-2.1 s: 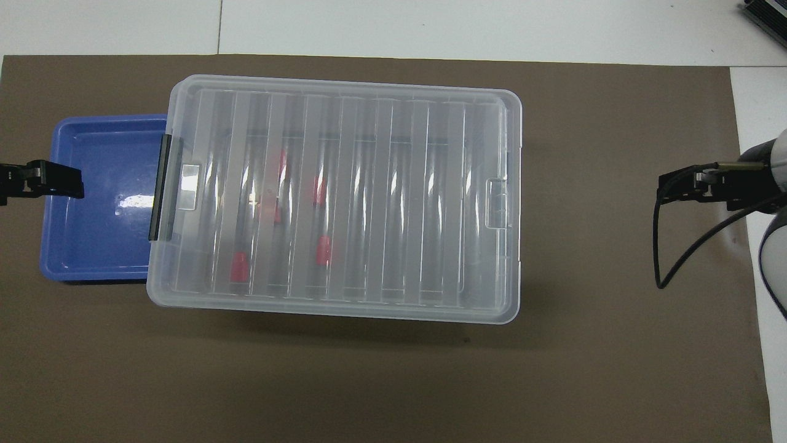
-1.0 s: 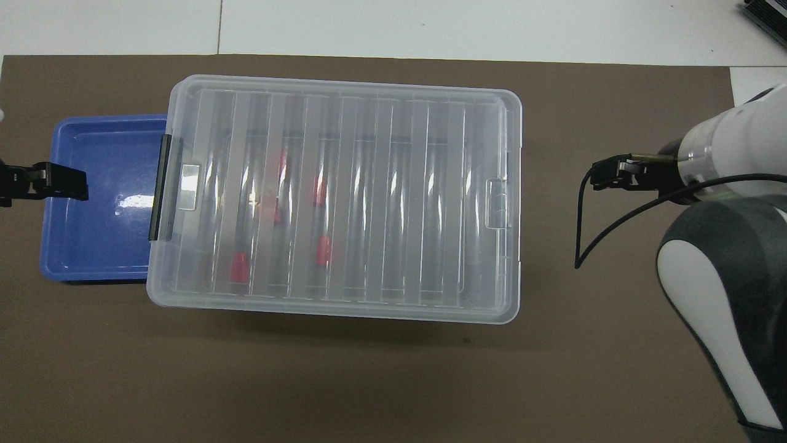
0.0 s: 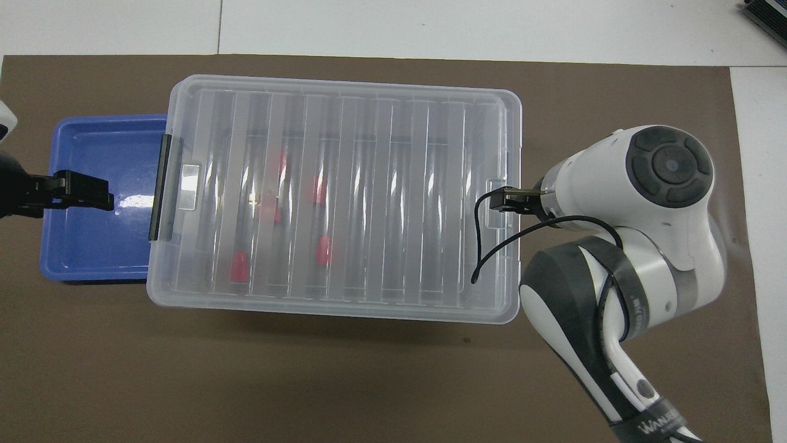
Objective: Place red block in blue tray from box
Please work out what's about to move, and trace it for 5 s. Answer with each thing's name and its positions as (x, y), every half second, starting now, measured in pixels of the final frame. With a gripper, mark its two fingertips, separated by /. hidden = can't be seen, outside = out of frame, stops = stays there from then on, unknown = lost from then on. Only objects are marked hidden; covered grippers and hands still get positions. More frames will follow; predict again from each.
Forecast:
clear plastic box lid: (339, 197) (340, 197) (348, 198) (401, 200) (455, 201) (474, 202) (481, 202) stops
robot's left gripper: (104, 200)/(37, 208) (104, 201)/(37, 209) (128, 200)/(61, 210) (180, 200)/(117, 211) (234, 200)/(177, 210) (256, 190)/(206, 199) (268, 193)/(224, 203) (291, 209)/(251, 217) (287, 211)/(252, 215) (278, 209)/(257, 212) (268, 199)/(252, 201)
robot's right gripper: (556, 210)/(505, 204) (557, 221)/(508, 215) (590, 215)/(543, 213) (639, 217)/(593, 219) (666, 213)/(620, 219) (684, 213)/(638, 220) (692, 214)/(646, 220) (700, 202)/(649, 209) (673, 199)/(615, 196) (714, 184)/(649, 176) (727, 195)/(661, 186)

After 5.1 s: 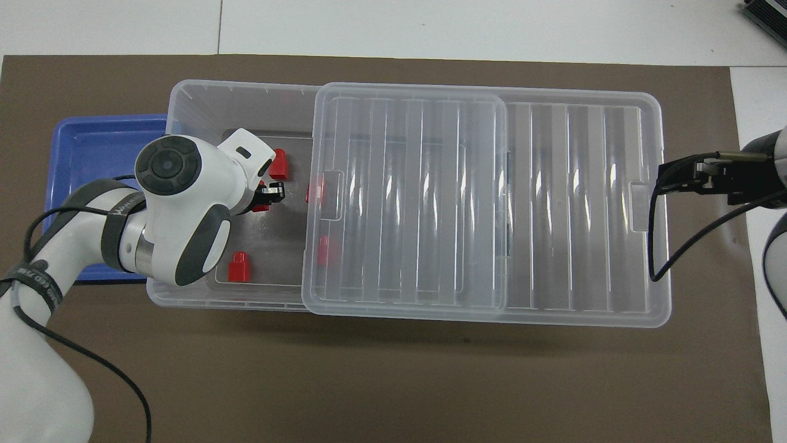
red block: (261, 198) (178, 188) (89, 186) (62, 189) (69, 203) (87, 205) (107, 203) (112, 202) (115, 202) stops
robot's left gripper: (264, 196)/(247, 199) (213, 183)/(192, 186) (101, 186)/(78, 185) (66, 193)/(45, 190) (71, 209)/(52, 206) (91, 211)/(72, 209) (113, 207)/(96, 206) (118, 204)/(102, 204) (119, 204)/(103, 204) (123, 205)/(107, 205) (131, 207)/(98, 206)

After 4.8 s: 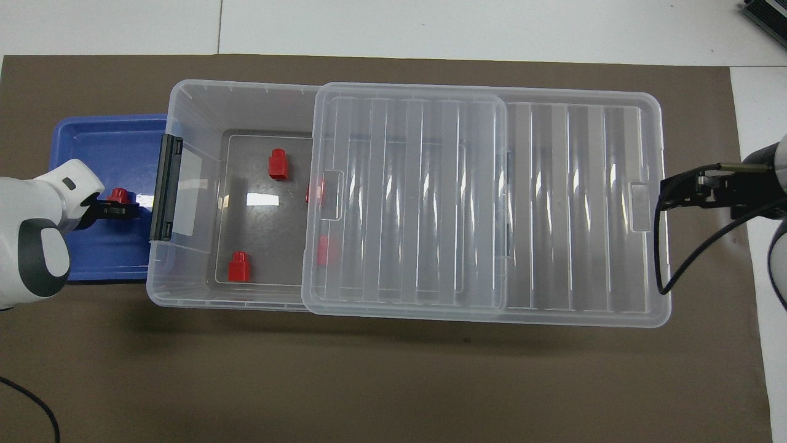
clear plastic box lid: (487, 203) (487, 203) (487, 203) (487, 203) (487, 203) (487, 203) (487, 203) (487, 203) (487, 203) (483, 203) (457, 201)
robot's left gripper: (127, 206)/(103, 205) (125, 203)/(91, 201) (80, 192)/(30, 189) (38, 211)/outside (74, 222)/(9, 210) (94, 222)/(30, 207) (109, 221)/(46, 205) (94, 220)/(31, 207) (84, 222)/(17, 208) stops
robot's right gripper: (730, 210)/(664, 202) (730, 210)/(664, 202) (734, 210)/(668, 201) (723, 197)/(691, 192) (698, 194)/(697, 194) (688, 196)/(688, 196) (661, 194)/(660, 194) (642, 194)/(641, 194) (675, 185)/(675, 185) (664, 192)/(664, 191) (625, 191)/(624, 191)

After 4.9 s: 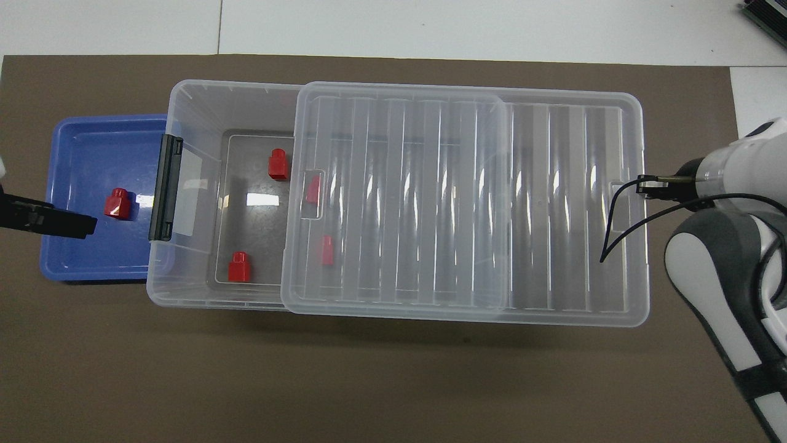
clear plastic box lid: (466, 202) (420, 200) (388, 199) (376, 199) (372, 198) (360, 198) (347, 197) (338, 197) stops
robot's right gripper: (632, 191)/(632, 191) (595, 193)/(595, 193) (563, 199)/(563, 199) (559, 199)/(558, 199) (555, 200)/(555, 200) (539, 196)/(539, 196) (526, 198)/(525, 198) (522, 199)/(522, 199) (552, 191)/(541, 192) (657, 191)/(604, 187) (707, 187)/(646, 181)

